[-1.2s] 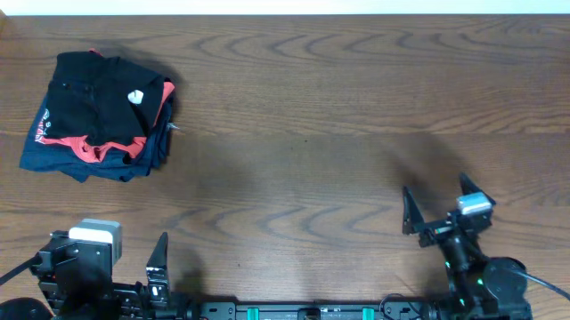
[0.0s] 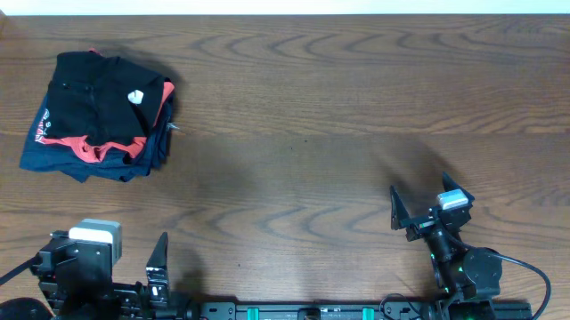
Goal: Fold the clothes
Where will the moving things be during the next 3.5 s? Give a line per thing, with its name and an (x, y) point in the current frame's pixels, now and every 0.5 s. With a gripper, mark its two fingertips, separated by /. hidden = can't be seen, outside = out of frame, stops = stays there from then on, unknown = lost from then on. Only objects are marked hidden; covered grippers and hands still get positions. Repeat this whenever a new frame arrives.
robot's left gripper: (92, 228)/(164, 235) (85, 203)/(160, 210) (115, 183)/(179, 189) (127, 196)/(187, 201) (148, 180)/(200, 185) (157, 178)/(206, 183) stops

